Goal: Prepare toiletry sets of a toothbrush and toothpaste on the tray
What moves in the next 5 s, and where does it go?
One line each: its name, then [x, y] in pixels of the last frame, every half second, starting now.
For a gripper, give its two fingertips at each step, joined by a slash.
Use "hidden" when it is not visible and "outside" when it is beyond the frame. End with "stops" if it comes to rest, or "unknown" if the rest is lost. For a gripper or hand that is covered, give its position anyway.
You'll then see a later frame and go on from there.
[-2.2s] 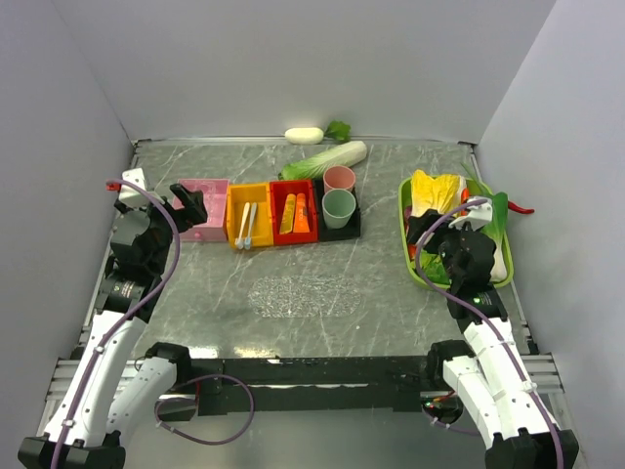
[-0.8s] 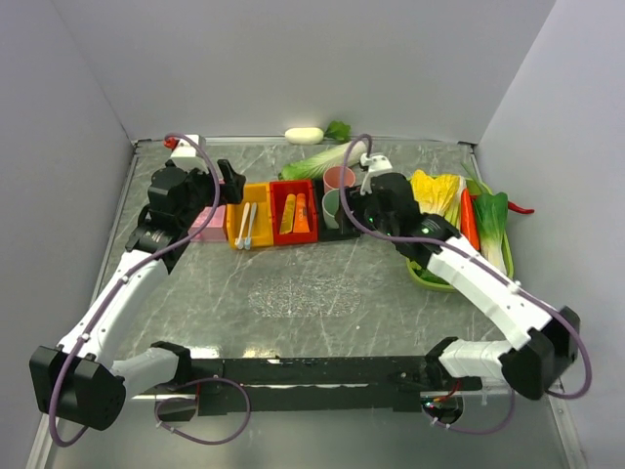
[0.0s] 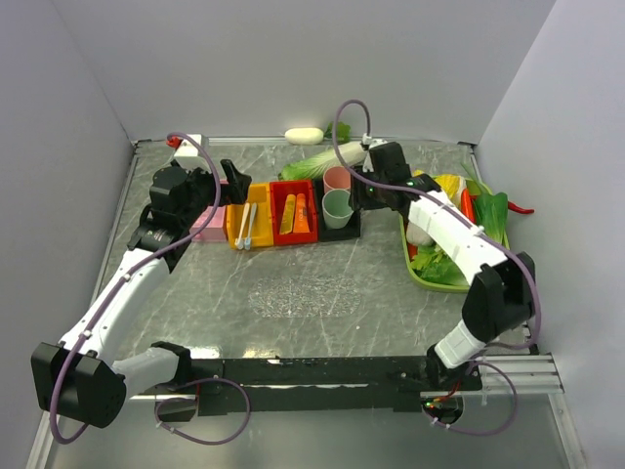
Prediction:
green cup: [338, 208] [337, 208] [336, 209] [335, 209] [335, 203] [347, 219] [359, 237] [359, 271] [353, 284] stops
robot's right gripper: [349, 203]/[363, 202] [347, 208]/[357, 207] [350, 206]/[355, 205] [352, 205]/[352, 205] [352, 198]/[352, 198] [361, 197]/[361, 197] [375, 223]/[375, 223] [374, 265]/[374, 265] [369, 273]/[369, 273] stops

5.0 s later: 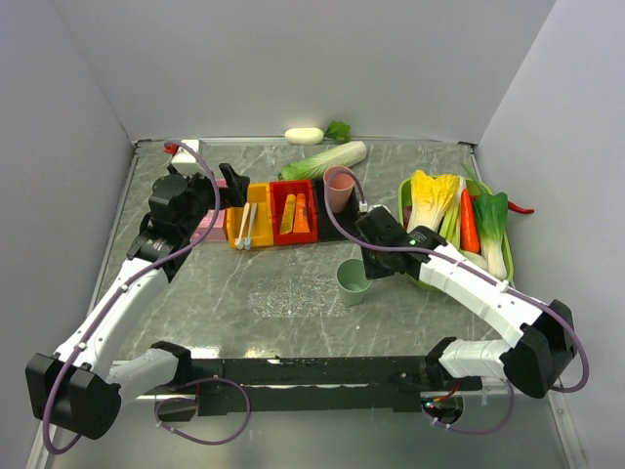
robot's left gripper: [214, 177]/[247, 178] [215, 177]/[248, 178] [215, 177]/[248, 178] [215, 177]/[248, 178] [216, 178]/[249, 179] [170, 180]/[204, 174] [156, 180]/[175, 175] [164, 193]/[179, 190] [172, 202]/[183, 200] stops
robot's right gripper: [370, 272]/[370, 272] [370, 273]/[370, 273] [369, 273]/[370, 273] [363, 274]/[377, 271] [356, 272]/[381, 268] [359, 265]/[388, 259] [366, 268]/[394, 261] [366, 271]/[394, 265] stops

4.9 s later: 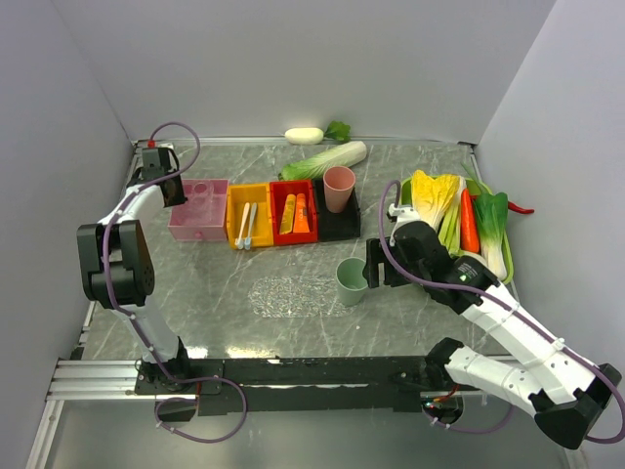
clear plastic toothbrush holder: [199, 204] [199, 200] [198, 195] [211, 195] [232, 197] [257, 206] [299, 249] [303, 270] [296, 285] stops
robot's left gripper: [174, 201]/[179, 200] [177, 199]/[180, 199] [173, 194]/[175, 194] [167, 188]/[170, 188] [190, 181]/[193, 181] [240, 198]/[243, 199] [286, 237]/[287, 239] [289, 255]/[290, 258] [280, 269]/[281, 271] stops
robot's right gripper: [365, 272]/[392, 267] [365, 272]/[392, 267] [365, 272]/[393, 267] [370, 272]/[398, 267] [375, 267]/[403, 263] [381, 262]/[410, 258] [394, 263]/[424, 258] [380, 259]/[406, 252] [326, 262]/[343, 256] [306, 267]/[317, 263] [302, 269]/[308, 267]

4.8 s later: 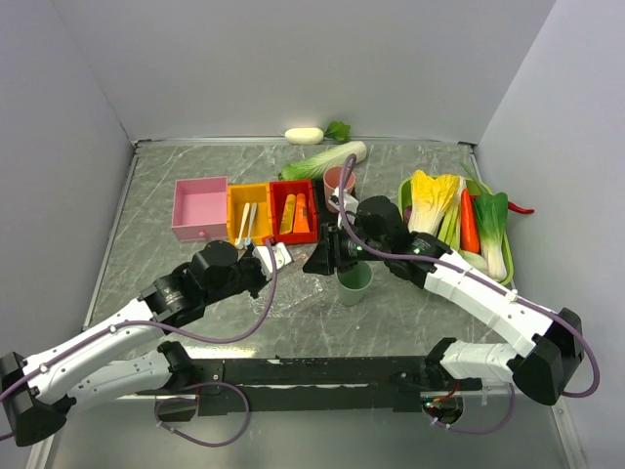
clear plastic toothbrush holder: [297, 283] [296, 277] [294, 270] [291, 263] [293, 257] [294, 256] [294, 257] [292, 259] [292, 268] [294, 276] [298, 284]
robot's left gripper: [282, 264]/[283, 267] [280, 265]/[281, 267] [258, 241]/[284, 266] [251, 259]/[276, 258] [264, 273]/[282, 270] [270, 271]/[283, 269] [279, 265]/[281, 265] [278, 268]/[280, 268] [273, 278]/[275, 278] [278, 285]/[281, 285] [280, 294]/[283, 294]
robot's right gripper: [303, 269]/[312, 266] [302, 267]/[302, 267] [302, 270]/[302, 270] [300, 255]/[300, 255] [299, 246]/[299, 246] [301, 247]/[301, 247] [303, 244]/[303, 244] [306, 246]/[309, 246] [306, 245]/[315, 244] [334, 240]/[353, 237] [370, 235]/[397, 232]

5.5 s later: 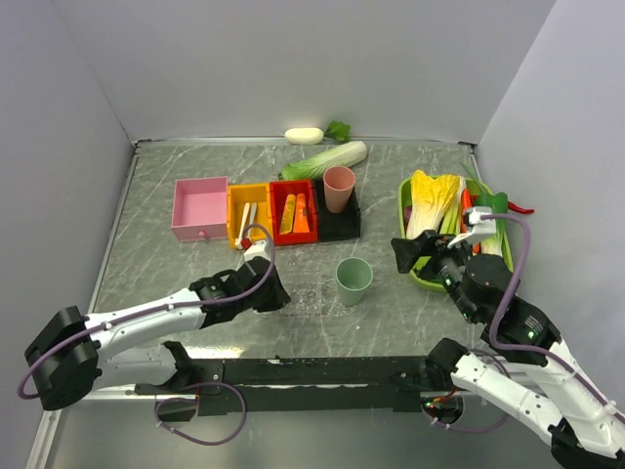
robot's left gripper: [286, 298]/[288, 298] [292, 297]/[294, 297] [294, 297]/[296, 296] [292, 298]/[295, 297] [292, 298]/[295, 297] [290, 297]/[298, 296] [287, 296]/[302, 293] [271, 286]/[299, 283] [237, 232]/[267, 228] [219, 189]/[252, 190] [223, 189]/[255, 191]
robot's right gripper: [392, 238]/[421, 237] [394, 240]/[424, 240] [394, 241]/[424, 241] [393, 242]/[424, 242] [392, 242]/[424, 242] [392, 242]/[424, 242] [392, 242]/[424, 242] [391, 243]/[423, 242] [369, 246]/[402, 242] [363, 207]/[385, 207] [354, 184]/[368, 184]

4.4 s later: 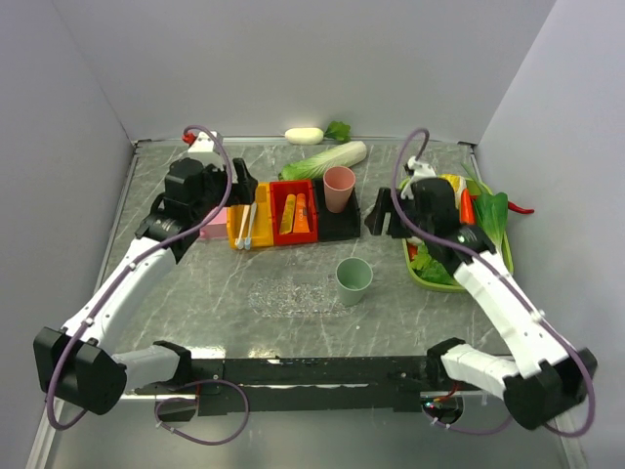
pink cup: [339, 189] [339, 189] [339, 189] [339, 189] [339, 191] [339, 191] [343, 173] [321, 205] [308, 229] [315, 233] [316, 234]
robot's left gripper: [222, 181]/[255, 182] [222, 191]/[254, 193] [224, 188]/[256, 190] [226, 188]/[258, 191] [227, 188]/[259, 192] [228, 188]/[259, 192] [223, 189]/[256, 194] [249, 212]/[279, 219] [273, 233]/[307, 236] [274, 227]/[305, 228] [292, 226]/[303, 227]
robot's right gripper: [366, 221]/[391, 221] [356, 183]/[370, 183] [351, 183]/[362, 183] [351, 178]/[358, 178] [354, 182]/[354, 182] [353, 183]/[353, 183] [358, 165]/[358, 165] [327, 204]/[327, 204] [325, 221]/[325, 221] [331, 227]/[331, 227] [331, 229]/[331, 229]

